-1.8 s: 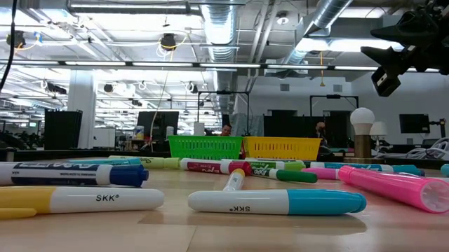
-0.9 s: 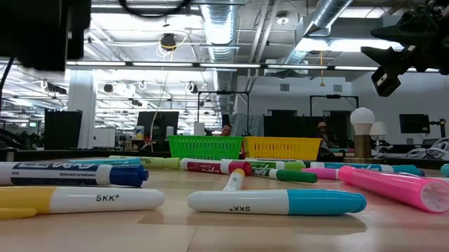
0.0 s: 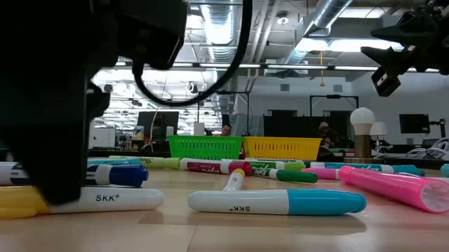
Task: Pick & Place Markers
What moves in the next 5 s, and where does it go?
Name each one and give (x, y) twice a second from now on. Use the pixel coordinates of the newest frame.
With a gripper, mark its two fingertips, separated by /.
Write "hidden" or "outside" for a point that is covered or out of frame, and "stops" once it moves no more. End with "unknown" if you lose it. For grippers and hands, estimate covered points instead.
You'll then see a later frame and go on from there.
white marker with yellow cap: (76, 201) (76, 201) (76, 200) (79, 196) (100, 127) hidden hidden hidden (216, 35) (222, 80) (223, 111)
robot's left gripper: (71, 202)/(62, 200) (84, 222)/(79, 226) (86, 222)/(79, 228) (91, 219)/(89, 221) (133, 94)/(133, 85) outside outside (227, 4)/outside (224, 26)/(226, 26) (228, 77)/(230, 78) (228, 111)/(229, 111)

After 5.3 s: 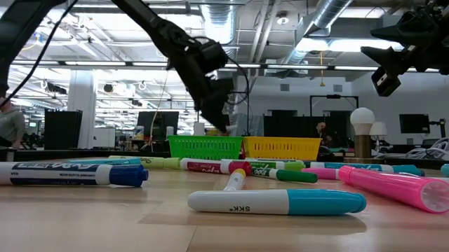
robot's left gripper: (223, 131)/(224, 131) (214, 139)/(215, 139) (213, 152)/(214, 153) (212, 152)/(213, 153) (211, 139)/(215, 140) (207, 33)/(213, 24) outside outside outside outside (259, 26)/outside

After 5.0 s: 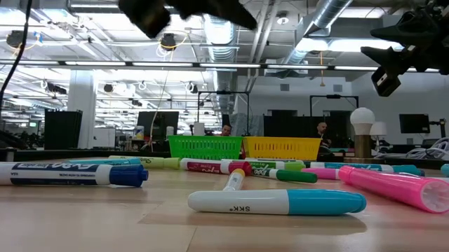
white marker with yellow cap: (235, 181) (235, 181) (235, 181) (235, 181) (264, 183) (249, 183) (236, 182) stops
robot's left gripper: (259, 26)/outside (209, 104)/(248, 82) (216, 146)/(258, 125) (220, 190)/(267, 173) (193, 224)/(241, 215) (195, 223)/(242, 214) (183, 214)/(223, 210) (187, 208)/(224, 205) (189, 207)/(226, 204) (191, 207)/(229, 203) (195, 206)/(232, 202)

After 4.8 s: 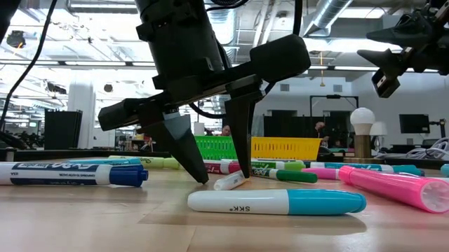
white marker with yellow cap: (234, 181) (234, 181) (224, 181) (210, 179) (216, 121) hidden (224, 5) (221, 20) (218, 36) (217, 45) (216, 46)
robot's left gripper: (194, 206)/(231, 202) (196, 205)/(231, 202) (197, 205)/(224, 203) (200, 203)/(213, 202) (216, 124)/(227, 120) (225, 3)/outside outside (221, 25)/(225, 23) (215, 40)/(218, 39) (216, 48)/(218, 47) (218, 47)/(219, 45)

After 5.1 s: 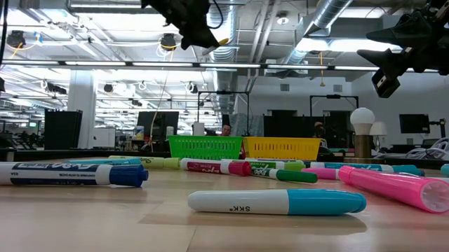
white marker with yellow cap: (215, 46) (212, 81) hidden hidden hidden hidden hidden hidden hidden hidden hidden
robot's left gripper: (217, 48)/(218, 46) (212, 81)/(214, 79) (216, 102)/(217, 101) (214, 129)/(215, 128) (229, 71)/(230, 66) outside outside (178, 25)/(178, 11) (159, 70)/(159, 58) (155, 68)/(154, 56) (165, 71)/(163, 61)
robot's right gripper: (365, 42)/(357, 54) (365, 42)/(357, 54) (365, 42)/(357, 54) (365, 41)/(357, 54) (365, 41)/(357, 54) (365, 40)/(357, 53) (378, 23)/(367, 38) (395, 7)/(381, 24) (431, 16)/(413, 38) outside outside

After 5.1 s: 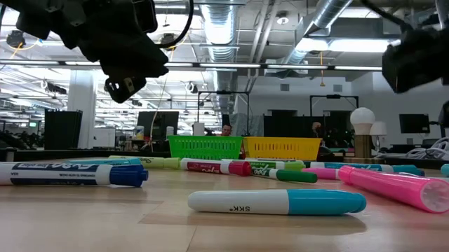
white marker with orange cap: (445, 181) (445, 181) (440, 180) (437, 180) (436, 180) (424, 179) (419, 179) stops
robot's left gripper: (167, 72)/(165, 62) (169, 73)/(167, 64) (174, 74)/(172, 65) (174, 73)/(172, 64) (176, 70)/(174, 61) (178, 67)/(176, 59) (179, 65)/(177, 56) (179, 65)/(178, 56) (185, 69)/(184, 61) (193, 76)/(192, 69) (198, 82)/(198, 76)
robot's right gripper: outside outside outside outside outside outside outside (417, 165)/(416, 172) (442, 184)/(437, 187) (435, 195)/(431, 194) (432, 194)/(431, 194)

